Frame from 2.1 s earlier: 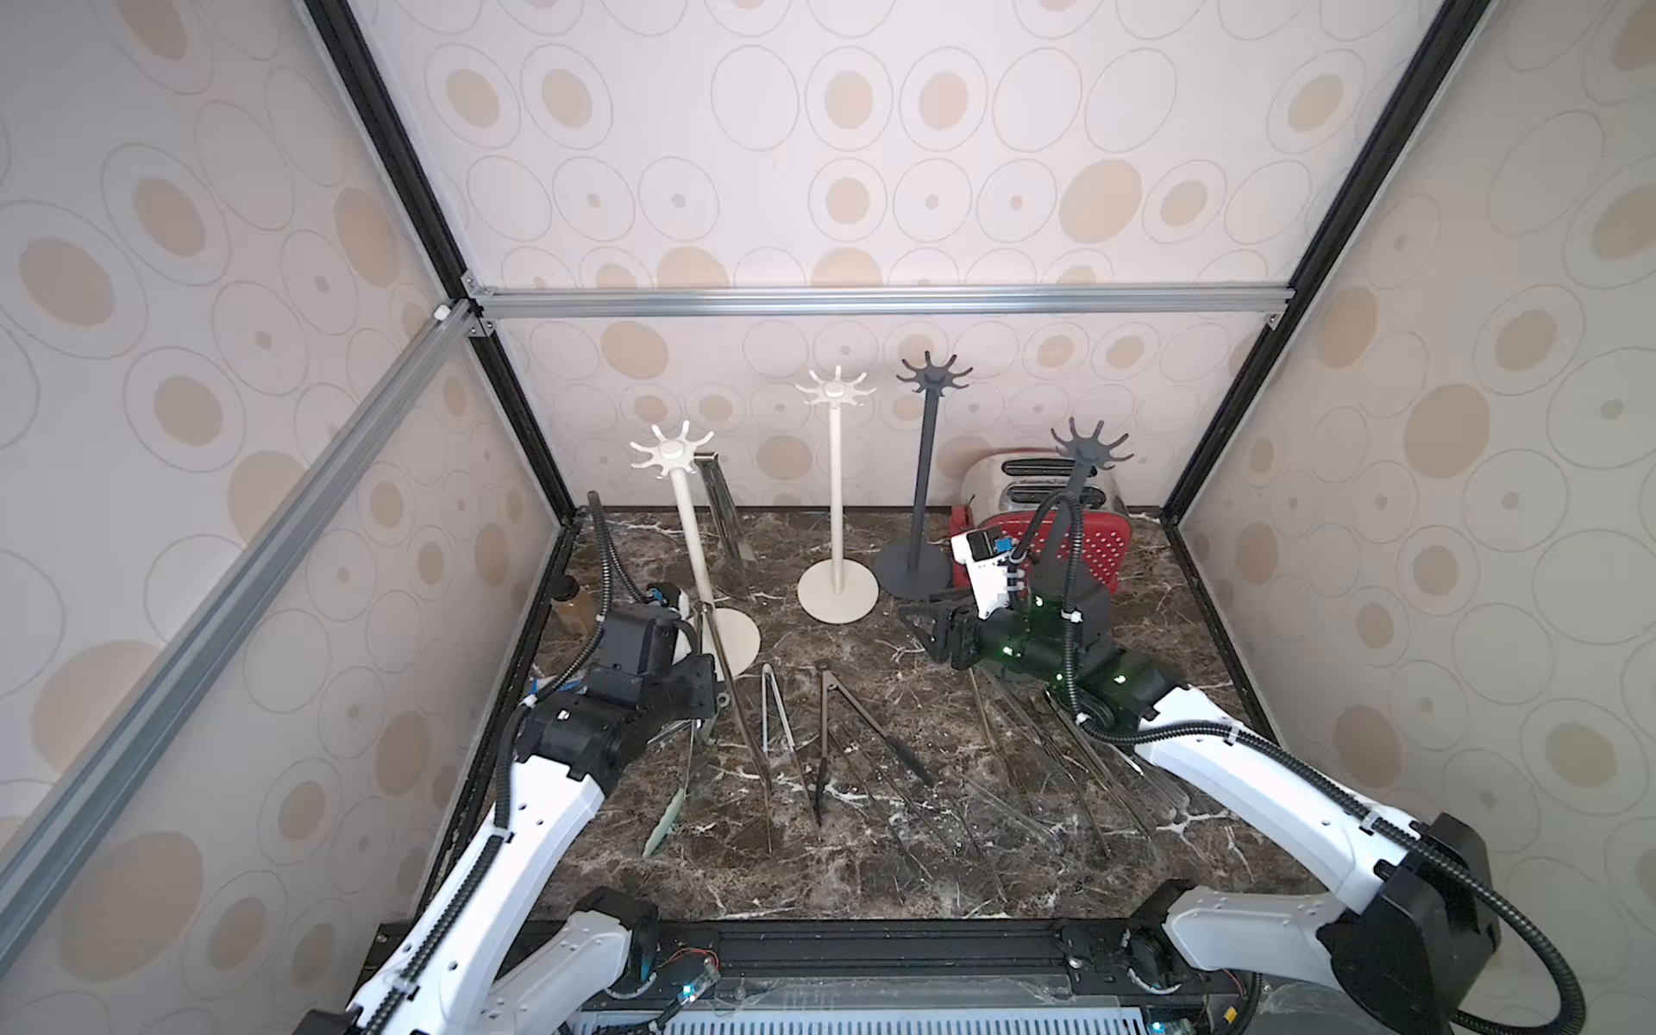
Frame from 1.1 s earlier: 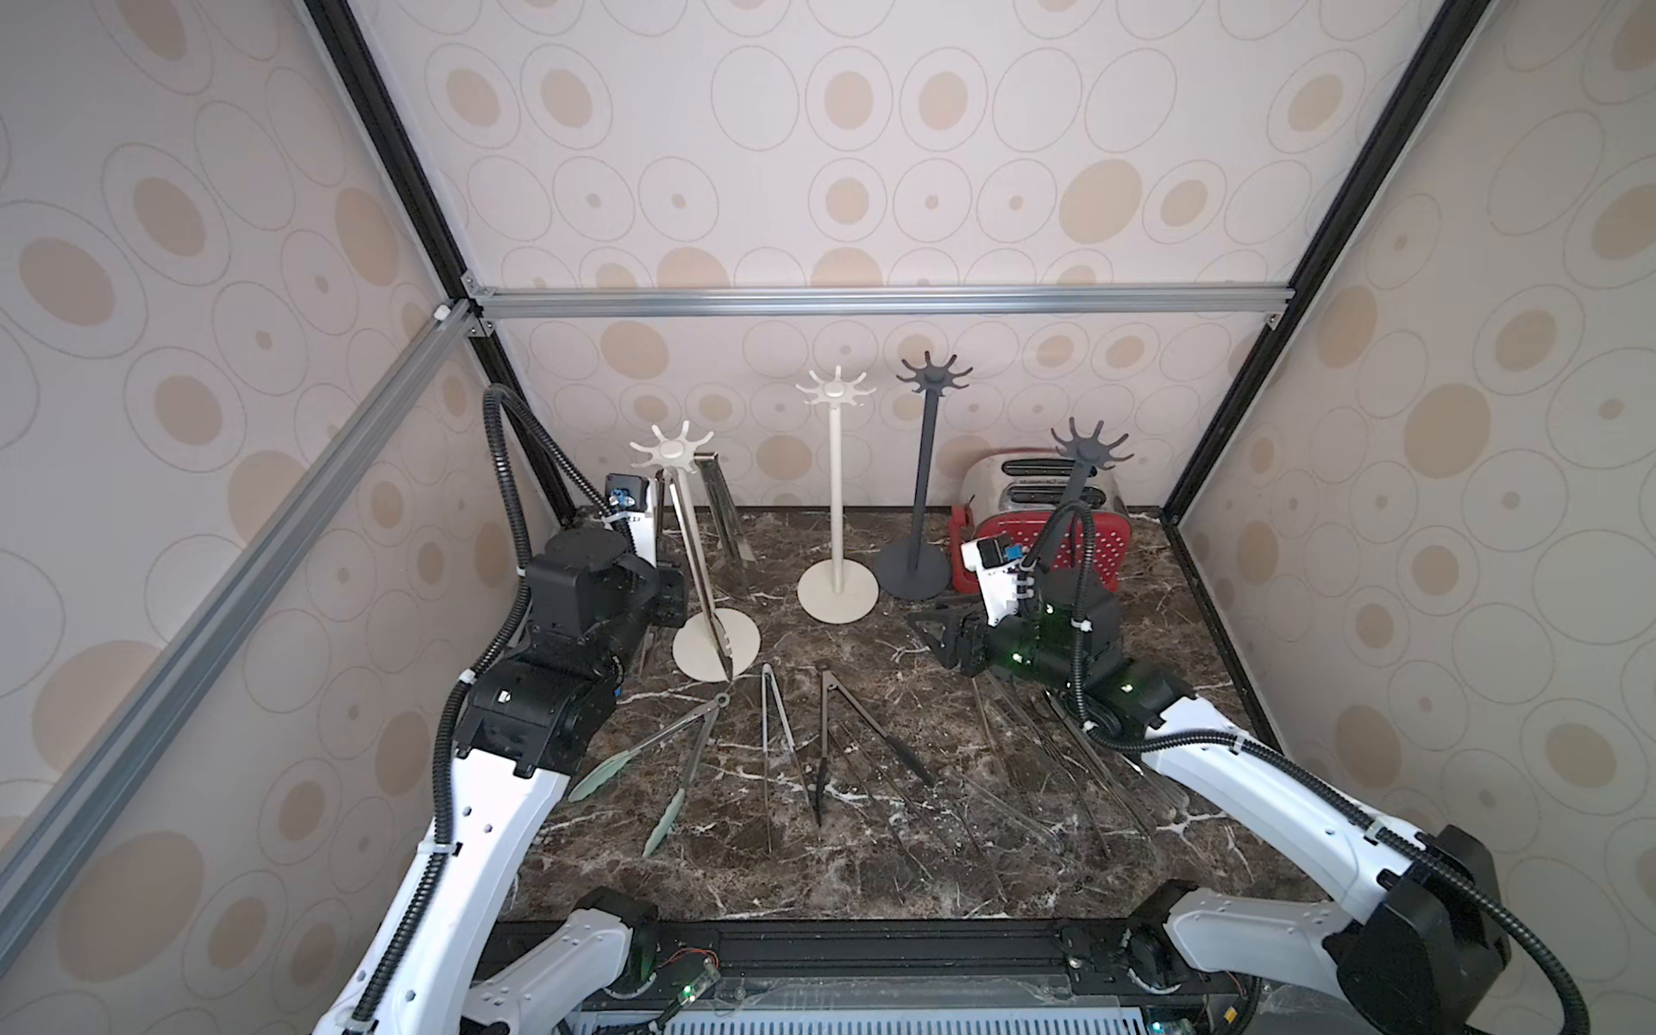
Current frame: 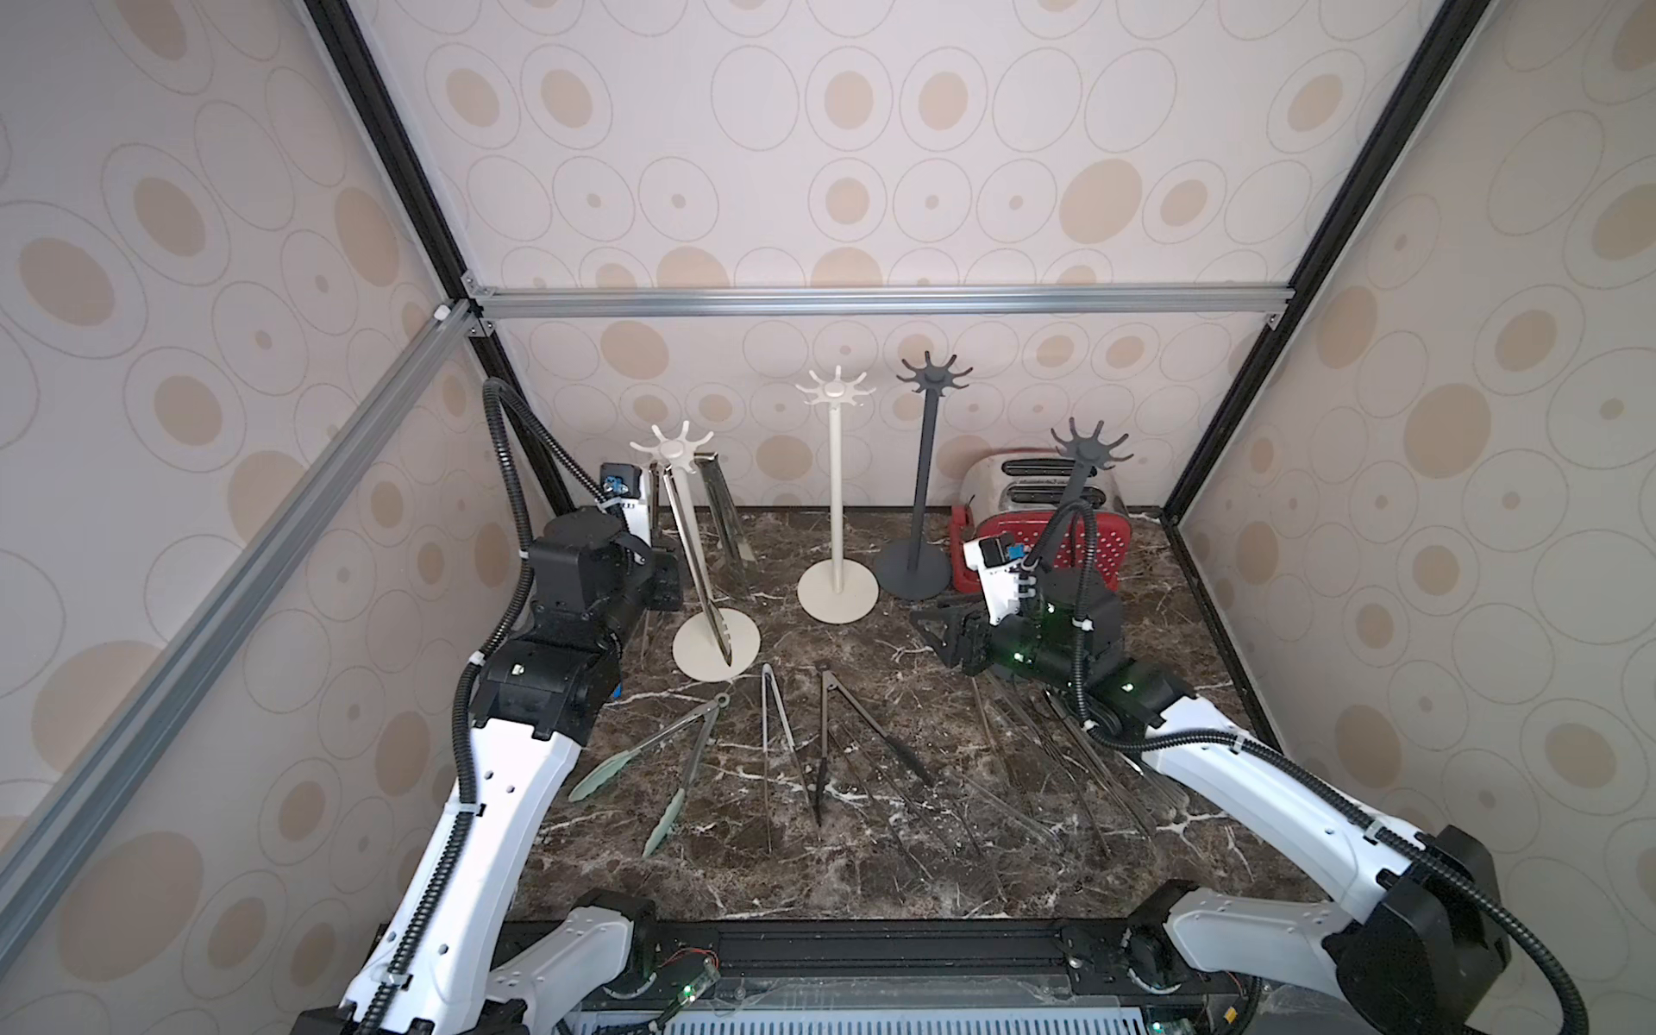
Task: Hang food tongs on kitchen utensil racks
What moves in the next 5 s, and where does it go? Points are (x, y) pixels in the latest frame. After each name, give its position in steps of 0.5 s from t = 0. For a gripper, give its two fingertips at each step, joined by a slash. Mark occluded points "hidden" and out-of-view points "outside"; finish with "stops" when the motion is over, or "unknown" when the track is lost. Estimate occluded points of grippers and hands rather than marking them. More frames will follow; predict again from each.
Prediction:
robot's left gripper: (656, 536)/(658, 536) (652, 541)/(653, 541) (656, 534)/(658, 534) (657, 538)/(658, 538) (658, 541)/(659, 541) (660, 541)/(662, 541) (661, 542)/(663, 542) (662, 542)/(663, 542) (664, 568)/(673, 568) (661, 570)/(675, 571) (643, 583)/(670, 583)

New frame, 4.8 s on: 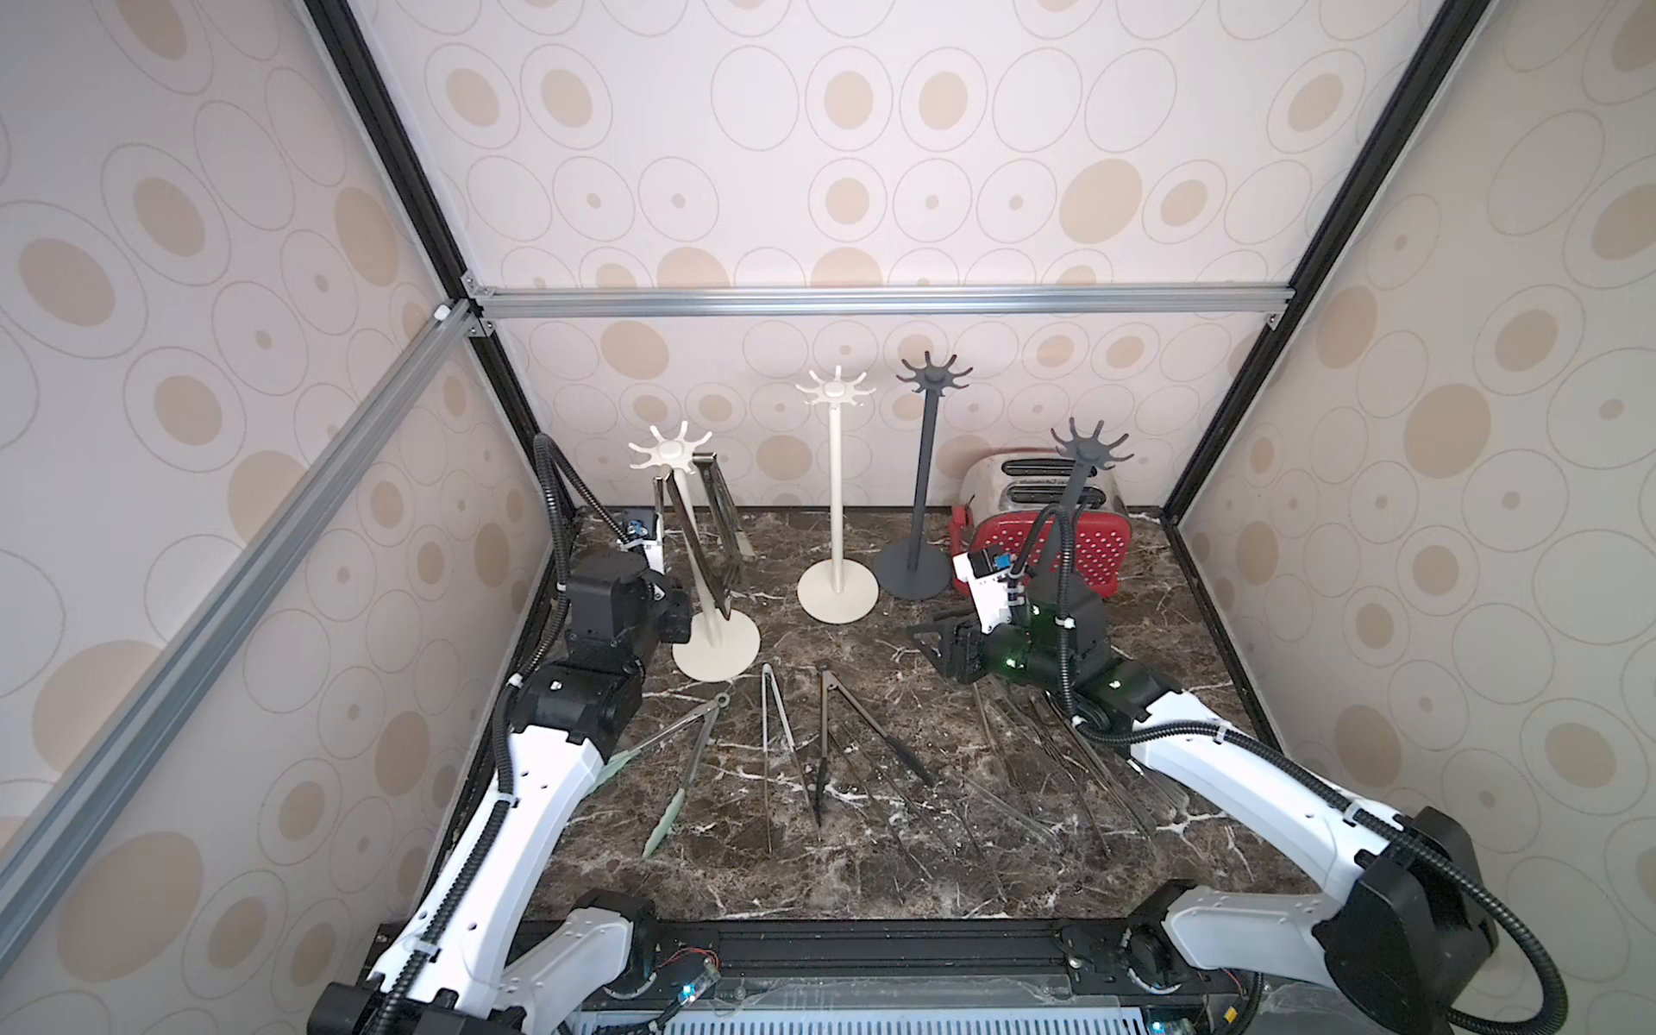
shiny silver tongs: (776, 722) (776, 722) (776, 722) (776, 722) (778, 722) (781, 724) (786, 718) (773, 655) (733, 577) (729, 553) (722, 549)
robot's left gripper: (651, 576)/(675, 576) (626, 612)/(656, 609) (612, 651)/(648, 643) (619, 657)/(655, 648) (621, 661)/(657, 652) (618, 661)/(655, 652) (615, 662)/(653, 654) (628, 671)/(665, 664) stops
robot's right gripper: (910, 629)/(934, 618) (841, 666)/(865, 652) (767, 719)/(787, 709) (783, 735)/(803, 726) (787, 740)/(800, 734) (795, 741)/(796, 740) (801, 727)/(802, 727) (782, 656)/(783, 655) (746, 569)/(747, 568) (742, 542)/(743, 541) (737, 543)/(738, 542)

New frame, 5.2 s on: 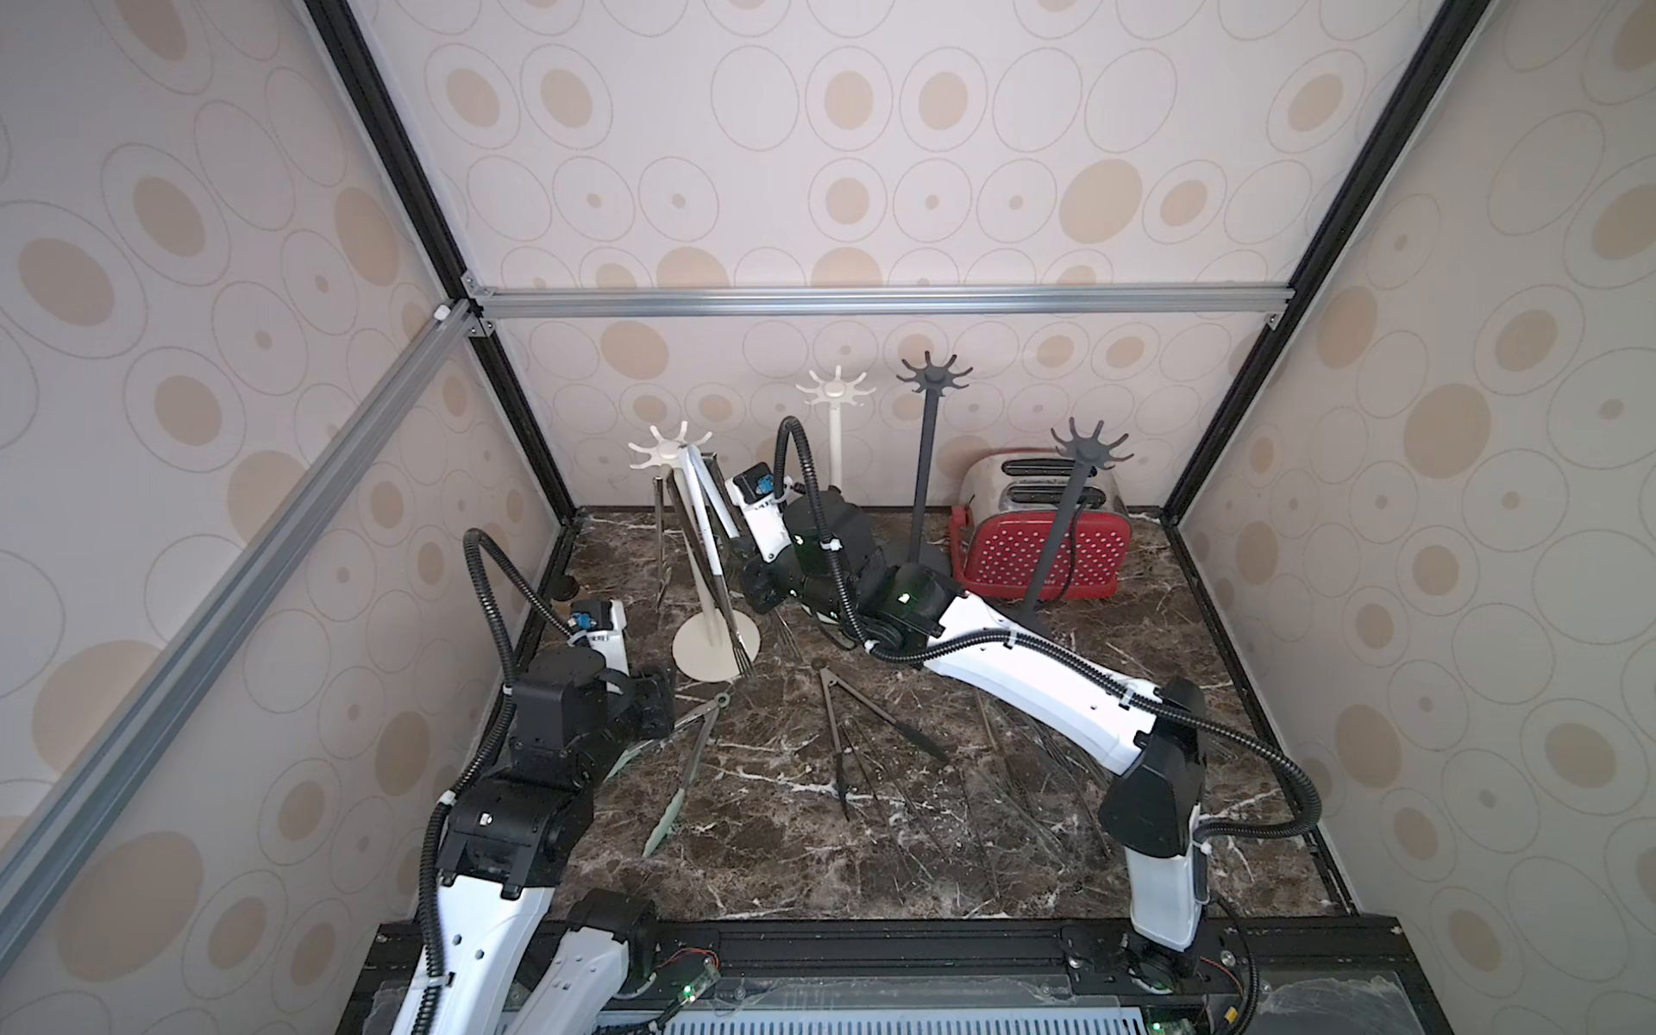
robot's right gripper: (734, 540)/(735, 540) (733, 546)/(734, 545) (731, 553)/(732, 552) (729, 556)/(730, 555) (725, 559)/(726, 559) (724, 563)/(725, 563) (725, 568)/(729, 566) (741, 606)/(748, 603) (742, 611)/(751, 606) (763, 638)/(780, 629) (823, 595)/(850, 585)

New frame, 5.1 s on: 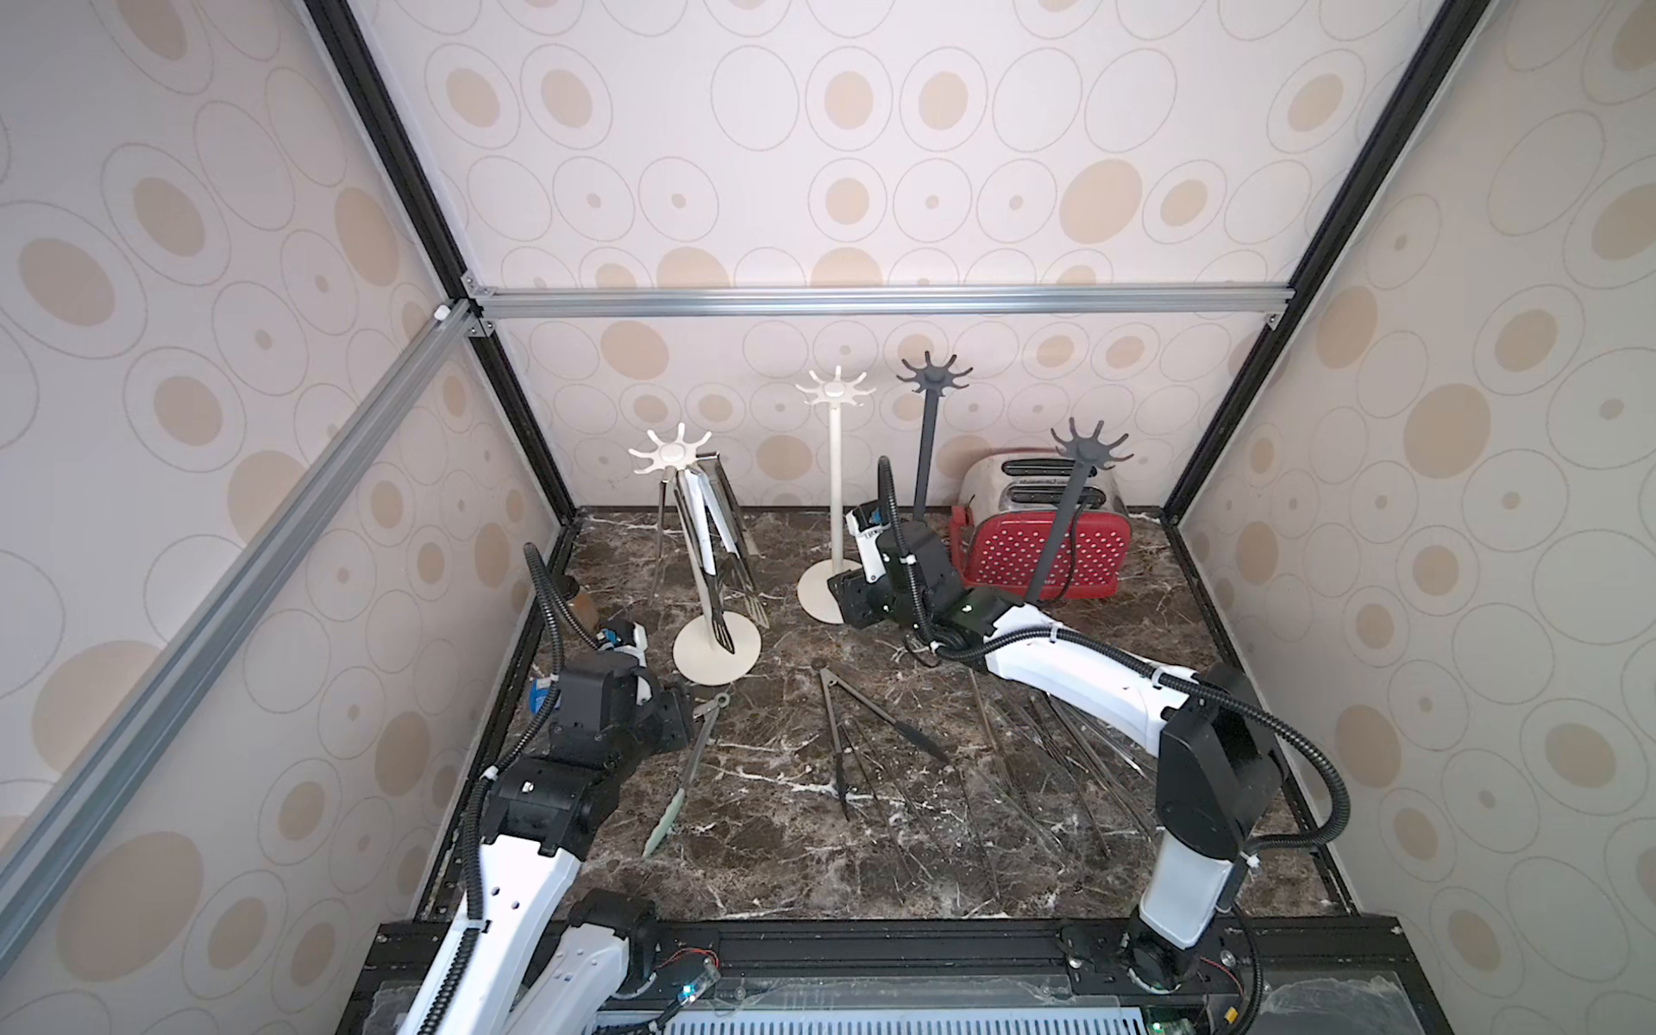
cream utensil rack: (836, 507) (836, 507) (836, 507) (836, 507) (839, 522) (839, 541) (834, 568) (830, 585) stops
robot's right gripper: (829, 582)/(861, 571) (807, 524)/(848, 512) (812, 506)/(853, 498) (829, 496)/(837, 494) (832, 502)/(840, 500) (832, 534)/(840, 531) (826, 561)/(834, 559) (823, 579)/(832, 576) stops

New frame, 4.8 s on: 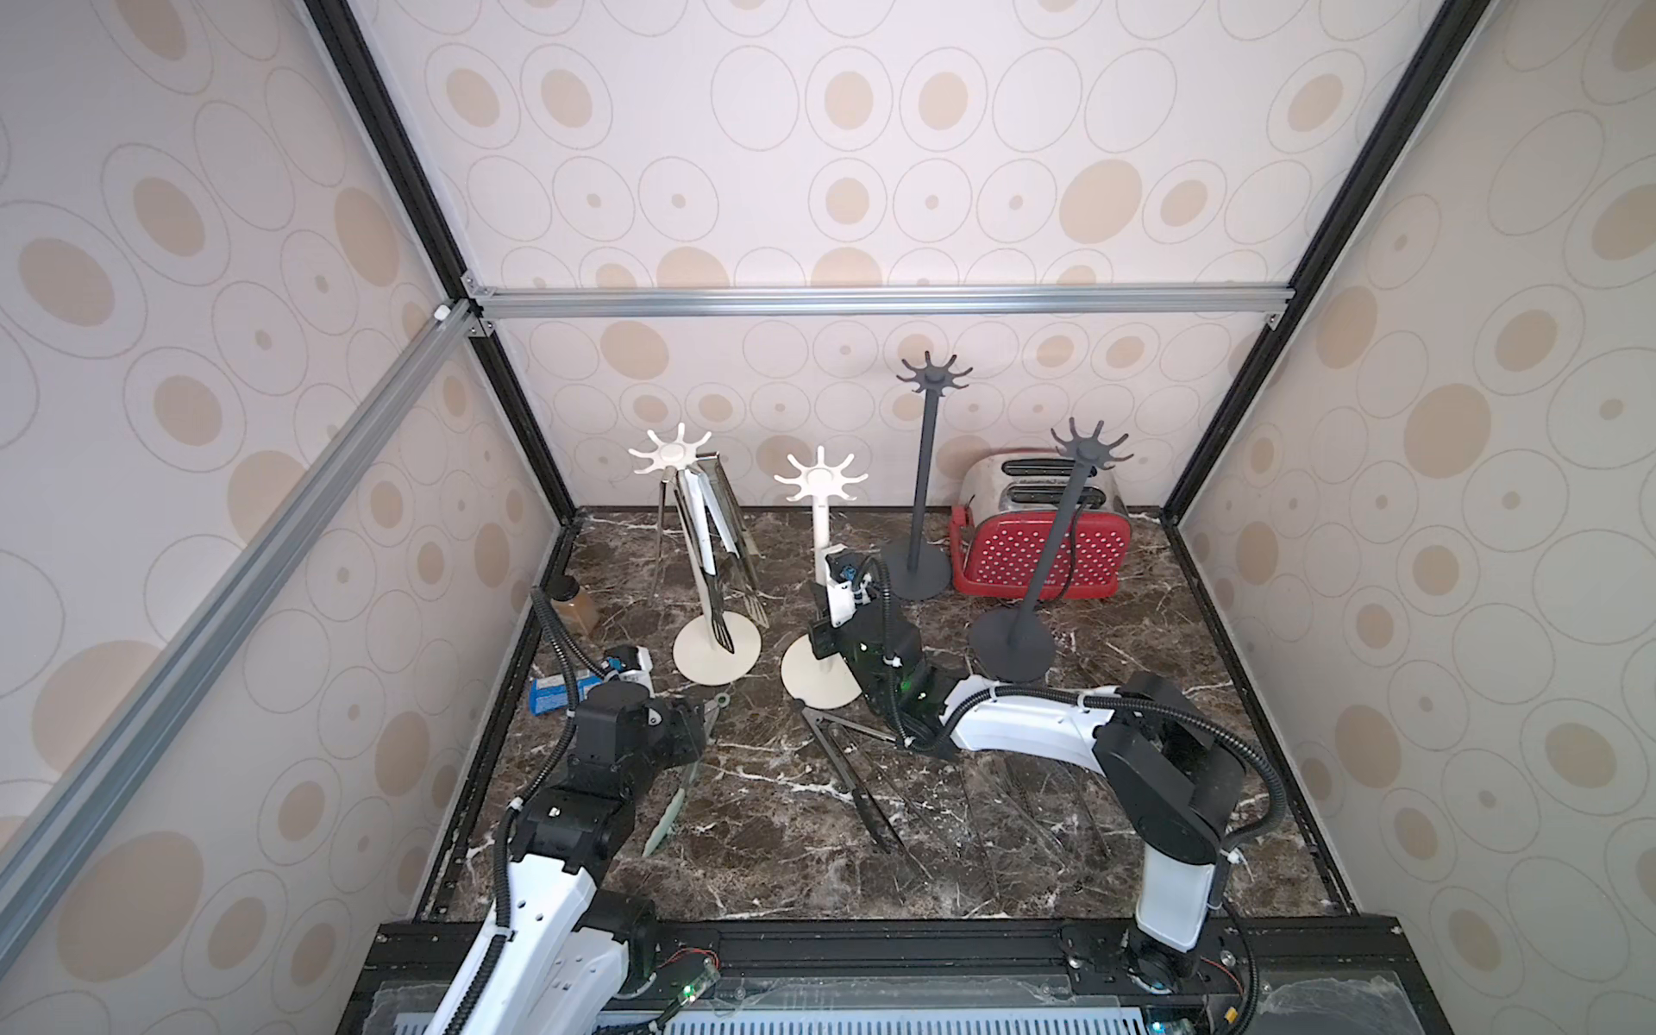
green-tipped tongs: (660, 766) (660, 766) (660, 766) (660, 766) (660, 766) (660, 766) (660, 766) (670, 776) (686, 789) (695, 787) (709, 797)
robot's left gripper: (668, 714)/(700, 703) (669, 715)/(701, 704) (671, 721)/(705, 708) (674, 736)/(709, 721) (678, 755)/(716, 739) (682, 763)/(716, 750) (702, 756)/(722, 750) (712, 763)/(724, 759) (721, 762)/(727, 761) (733, 754)/(738, 753) (750, 769)/(755, 769)
robot's right gripper: (815, 581)/(824, 577) (811, 579)/(820, 575) (817, 576)/(826, 574) (814, 592)/(844, 582) (833, 599)/(877, 586) (894, 627)/(938, 617) (916, 627)/(960, 618) (922, 626)/(967, 618) (929, 623)/(973, 617) (942, 624)/(986, 619) (950, 626)/(993, 622)

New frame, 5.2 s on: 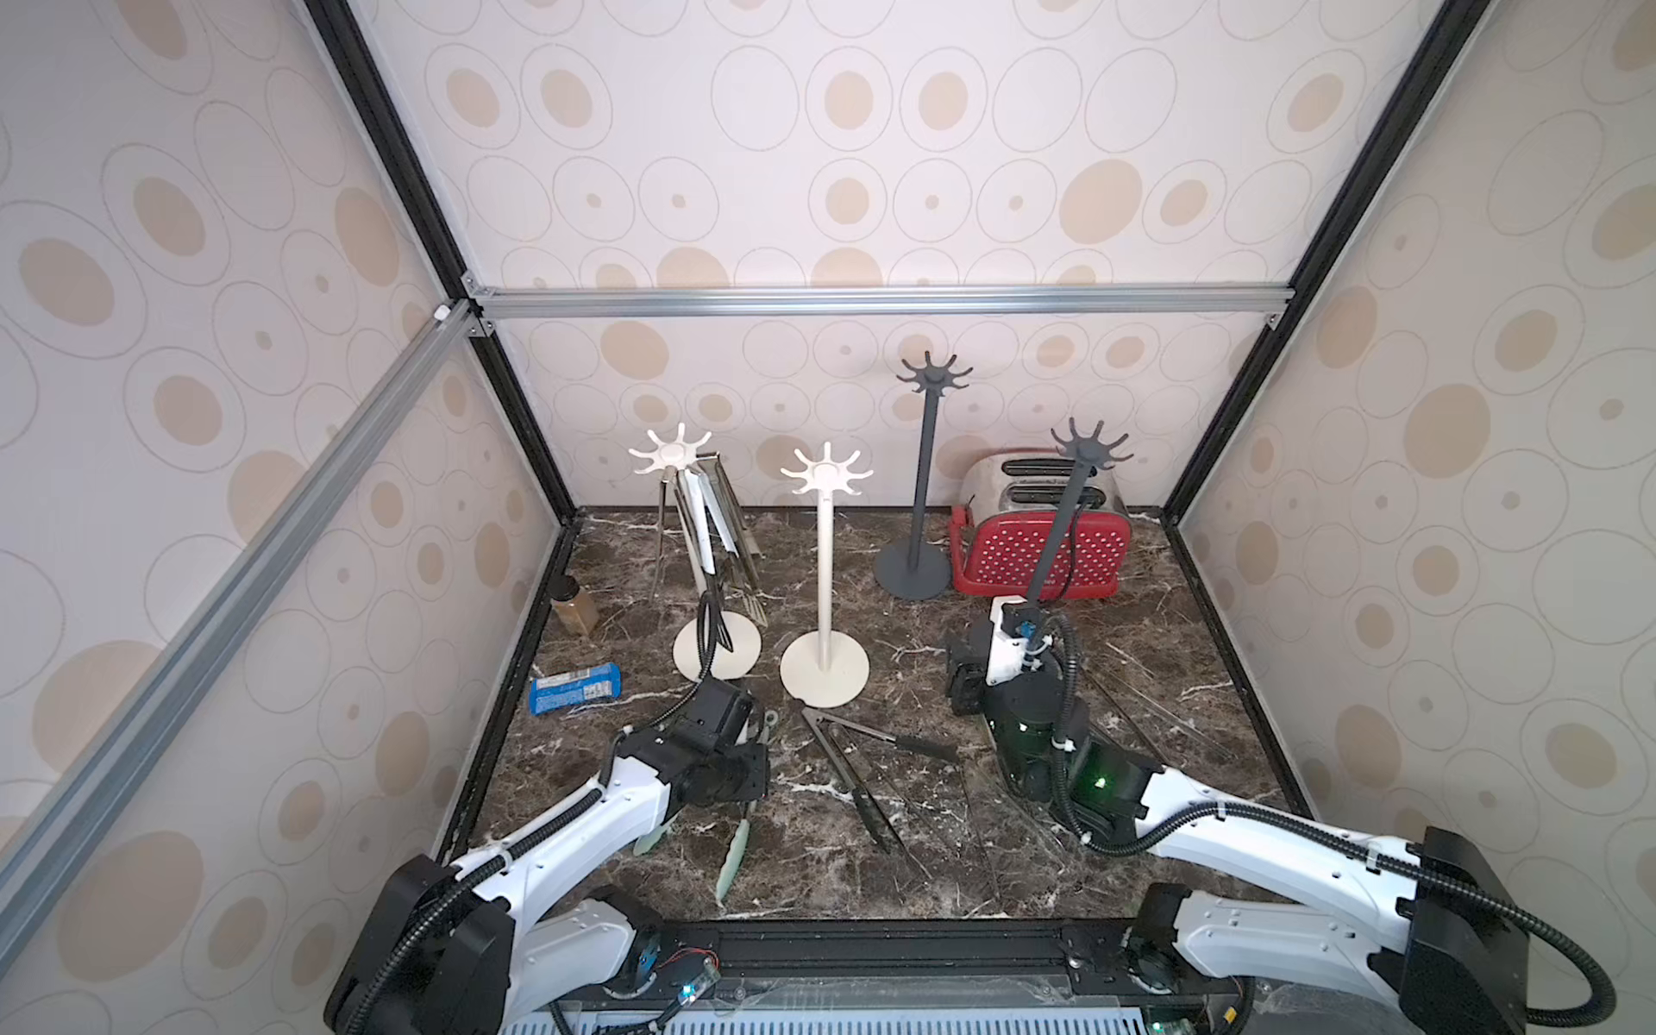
green-tipped tongs: (717, 805) (732, 763) (744, 667) (741, 618) (754, 605) (758, 603) (759, 601) (762, 598) (768, 598) (775, 597) (781, 595)
robot's left gripper: (760, 777)/(764, 777) (764, 735)/(769, 736) (774, 637)/(779, 638) (764, 596)/(770, 597) (781, 575)/(787, 576) (782, 576)/(787, 577) (780, 573)/(785, 574) (783, 569)/(788, 569) (785, 569)/(790, 569) (793, 572)/(798, 572) (804, 567)/(809, 567)

